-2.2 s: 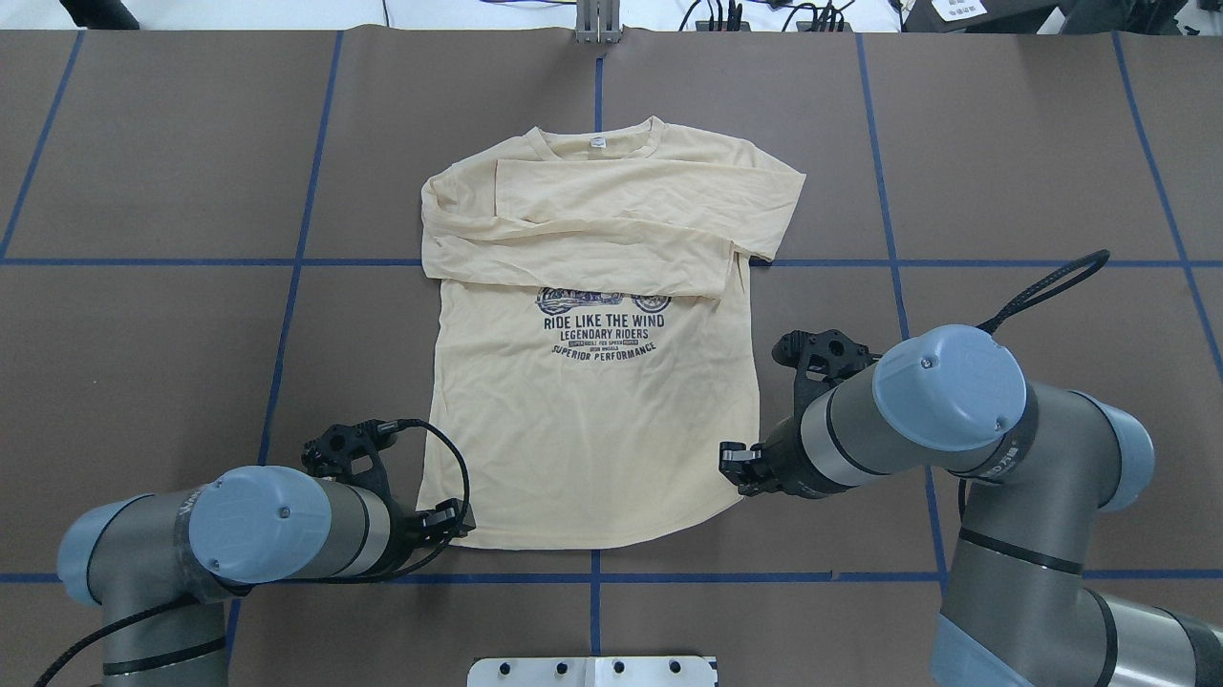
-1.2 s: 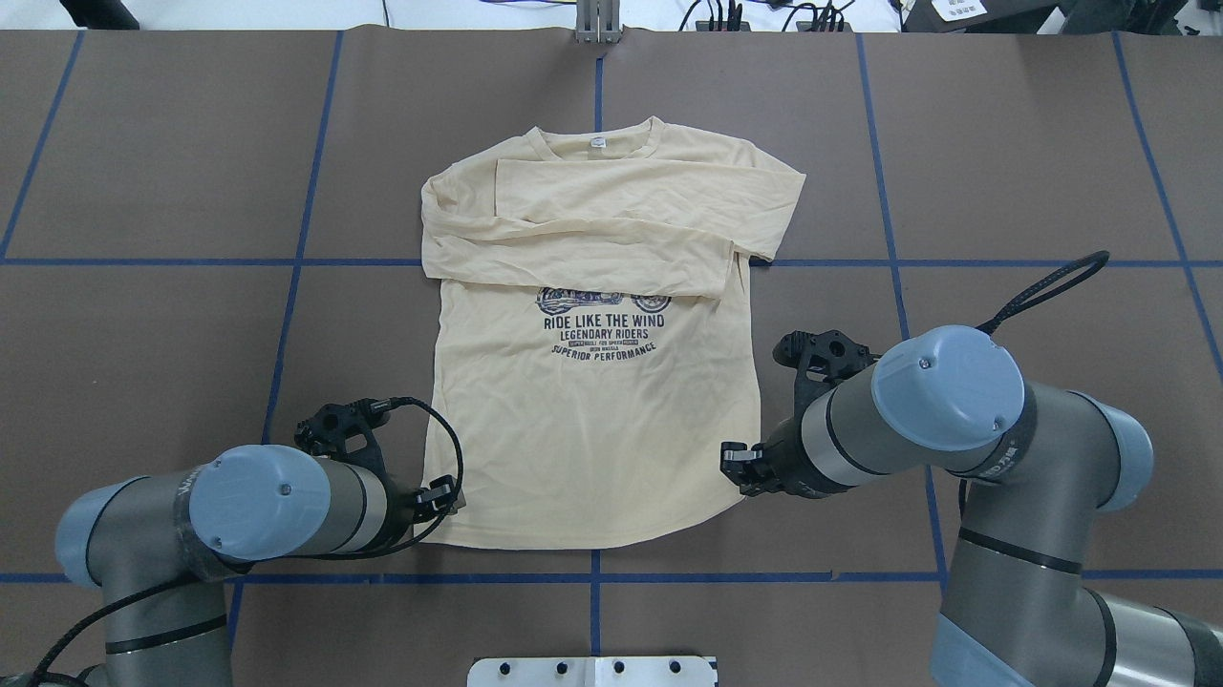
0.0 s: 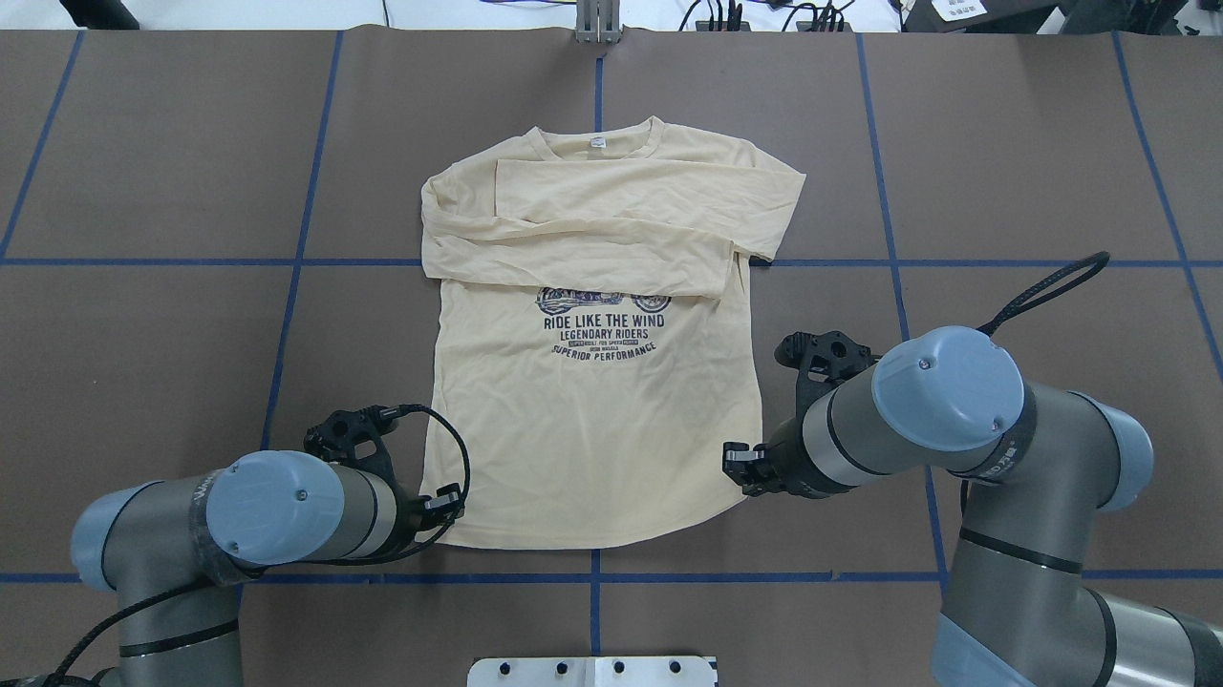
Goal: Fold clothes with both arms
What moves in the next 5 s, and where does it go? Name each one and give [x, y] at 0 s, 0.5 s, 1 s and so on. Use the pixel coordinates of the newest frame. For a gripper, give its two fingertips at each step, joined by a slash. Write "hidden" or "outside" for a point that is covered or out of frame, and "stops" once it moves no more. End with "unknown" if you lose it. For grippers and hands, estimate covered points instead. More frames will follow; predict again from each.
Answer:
cream long-sleeve shirt: [600, 326] [600, 326] [600, 326] [600, 328] [606, 353] [615, 388] [617, 376] [614, 322] [616, 309] stops
robot's left gripper: [412, 528]/[451, 514] [426, 525]/[442, 519] [431, 523]/[432, 523] [436, 524]/[437, 523] [449, 577]/[450, 577] [447, 635]/[449, 635] [437, 518]/[438, 517] [416, 323]/[417, 322] [426, 259]/[428, 259] [454, 217]/[455, 216] [454, 213]/[455, 213]
robot's right gripper: [747, 486]/[748, 487] [747, 486]/[749, 487] [748, 487]/[750, 487] [766, 497]/[768, 497] [796, 584]/[798, 585] [796, 605]/[797, 605] [806, 460]/[808, 461] [799, 314]/[800, 314] [789, 237]/[790, 238] [775, 219]/[776, 220] [776, 221]/[777, 221]

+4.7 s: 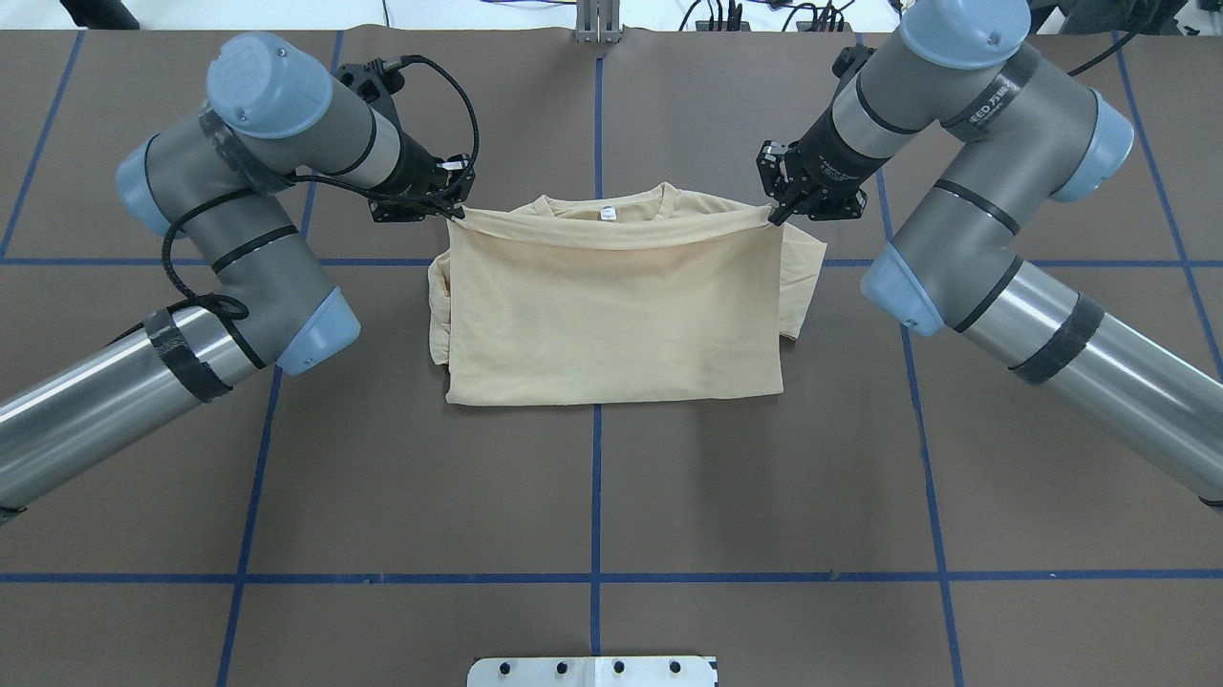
robot's left gripper: [458, 212]/[459, 211] [451, 216]/[452, 216] [456, 214]/[457, 214] [464, 210]/[465, 210] [435, 218]/[485, 196] [423, 219]/[484, 193] stops
robot's right gripper: [774, 218]/[775, 219] [779, 220]/[779, 221] [778, 219]/[779, 219] [763, 214]/[766, 216] [743, 197]/[792, 222] [751, 237]/[815, 267] [759, 340]/[824, 363] [750, 368]/[813, 388] [750, 379]/[795, 392] [751, 384]/[776, 392] [763, 393]/[765, 394]

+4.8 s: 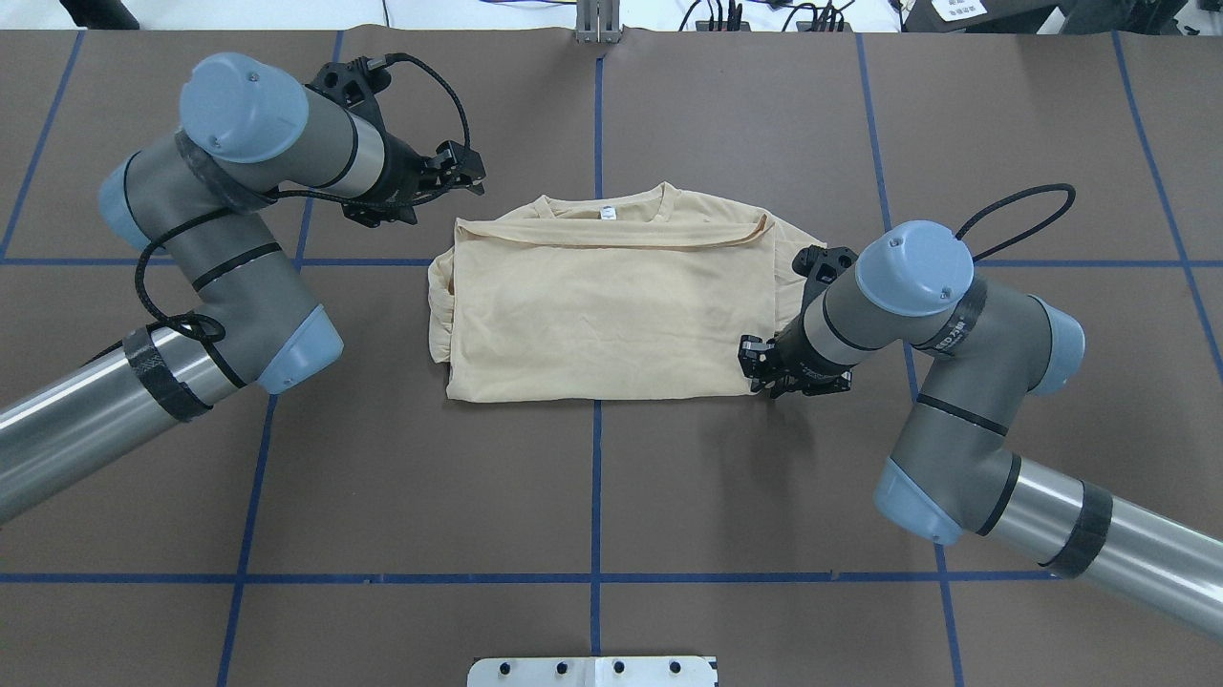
cream long-sleeve shirt: [619, 300] [652, 320] [684, 341] [731, 375] [751, 438] [760, 492] [772, 513] stops
robot's left gripper: [417, 216]/[478, 190] [418, 216]/[479, 190] [419, 214]/[481, 187] [420, 214]/[482, 187] [419, 215]/[480, 188] [406, 221]/[468, 194] [404, 222]/[467, 195] [412, 224]/[476, 197] [472, 306]/[538, 283] [514, 394]/[580, 369] [522, 450]/[588, 425]
robot's right gripper: [760, 391]/[765, 393] [770, 395]/[771, 395] [828, 420]/[830, 420] [896, 475]/[898, 475] [895, 587]/[898, 588] outside outside [793, 600]/[870, 637] [813, 463]/[890, 499] [850, 366]/[924, 396] [858, 316]/[931, 345]

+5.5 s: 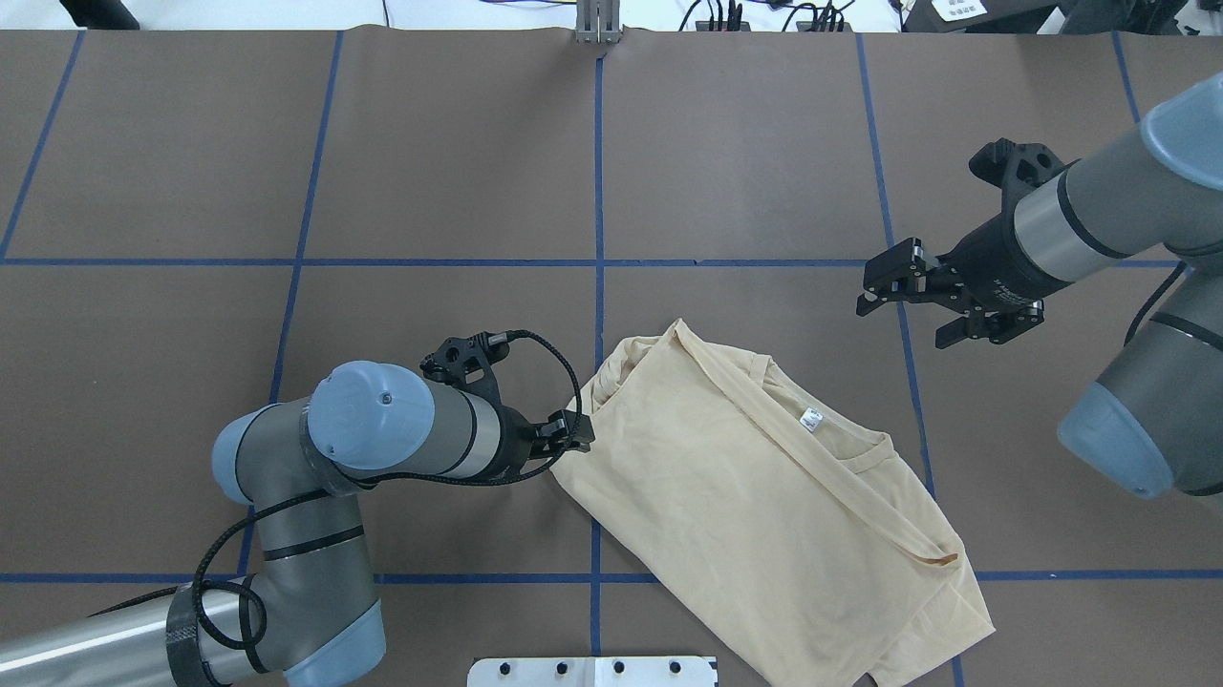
robot's left gripper: [520, 466]/[584, 443] [529, 462]/[584, 443] [538, 454]/[586, 438] [540, 453]/[584, 438] [542, 453]/[583, 439] [552, 451]/[587, 439] [556, 450]/[584, 440] [551, 451]/[585, 440] stops

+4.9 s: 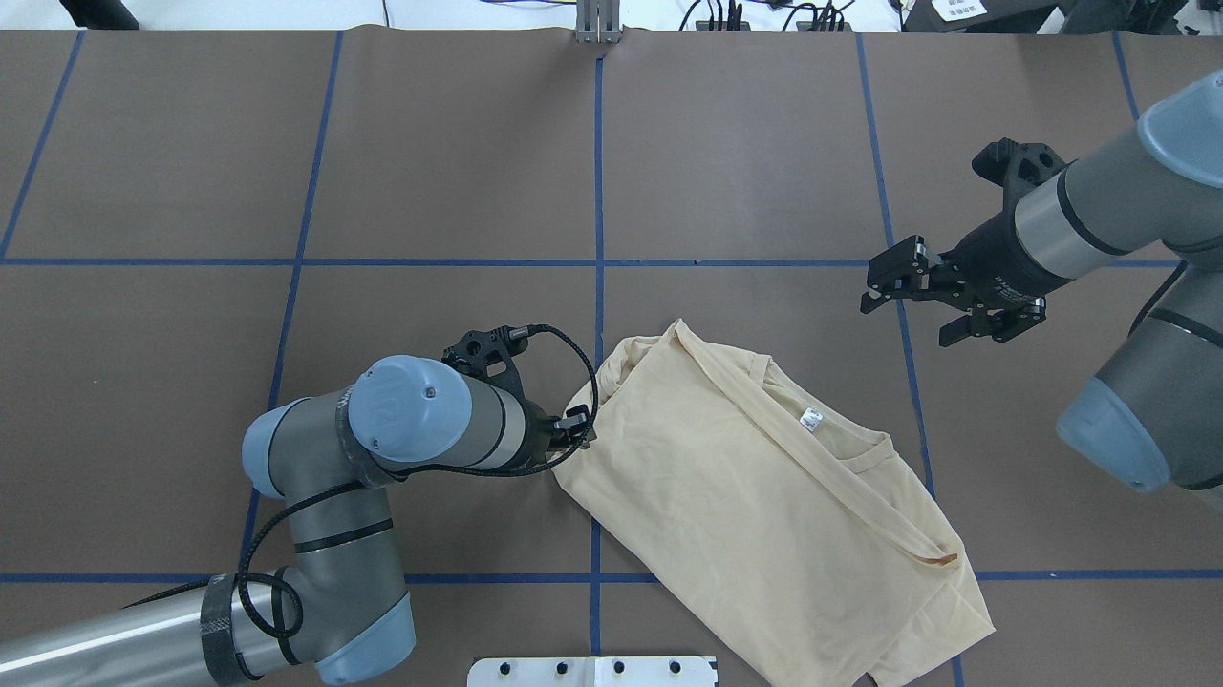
cream long-sleeve shirt: [772, 513] [772, 513] [772, 513] [773, 513] [771, 511] [750, 496] [716, 465] [674, 422] [655, 395] [637, 369] [631, 361]
robot's left gripper: [545, 453]/[583, 440] [548, 458]/[589, 444] [554, 464]/[592, 451] [574, 459]/[575, 458] [574, 454]/[575, 453] [561, 393]/[563, 392] [549, 325]/[551, 324] [543, 262]/[545, 261] [534, 210]/[535, 209] [528, 192]/[535, 190] [469, 181]/[530, 160]
robot's right gripper: [865, 308]/[937, 338] [866, 308]/[938, 338] [866, 307]/[939, 337] [869, 305]/[941, 335] [872, 301]/[944, 332] [876, 294]/[948, 326] [879, 290]/[951, 322] [883, 284]/[955, 316] [883, 281]/[955, 313] [871, 281]/[943, 311] [825, 288]/[898, 307]

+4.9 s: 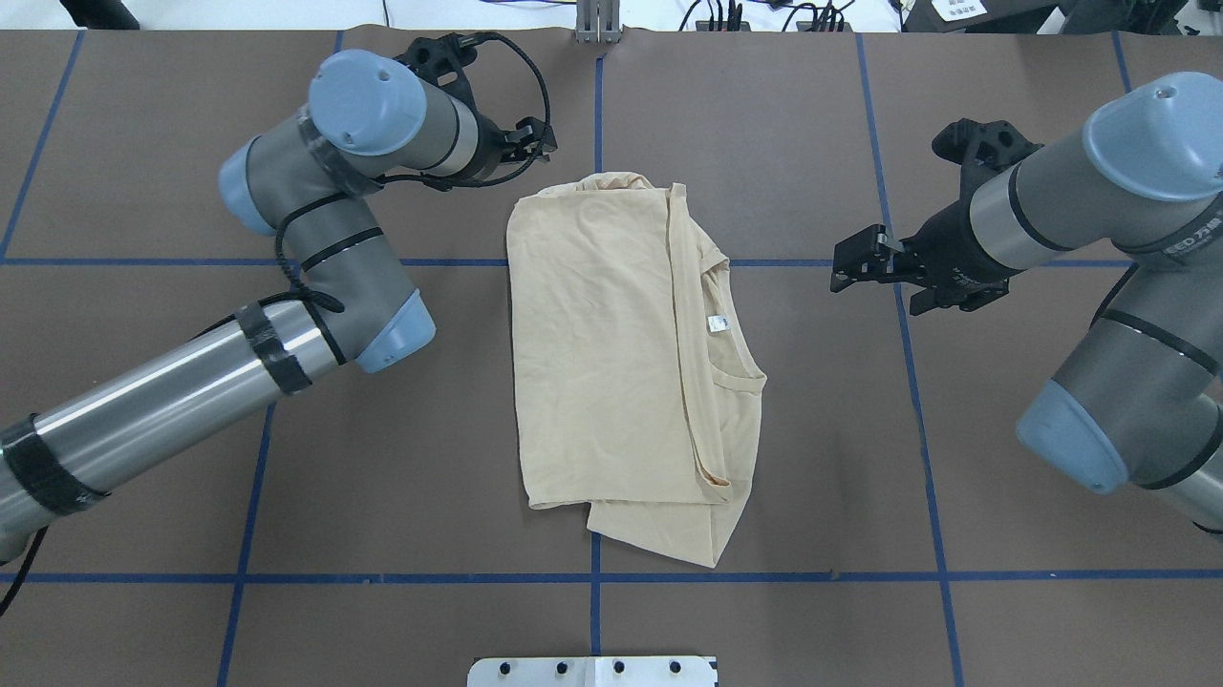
robot's left gripper: [483, 179]/[539, 159] [395, 209]/[463, 189] [359, 232]/[428, 213] [361, 233]/[430, 215] [365, 237]/[434, 218] [371, 242]/[441, 224] [377, 246]/[445, 228] [386, 251]/[455, 234] [391, 253]/[460, 236] stops
robot's right gripper: [833, 286]/[906, 307] [749, 346]/[825, 352] [688, 402]/[764, 391] [680, 430]/[752, 409] [685, 453]/[755, 431] [696, 460]/[765, 439] [703, 465]/[771, 443] [715, 455]/[783, 431] [729, 449]/[797, 426] [755, 440]/[823, 416] [748, 392]/[818, 369]

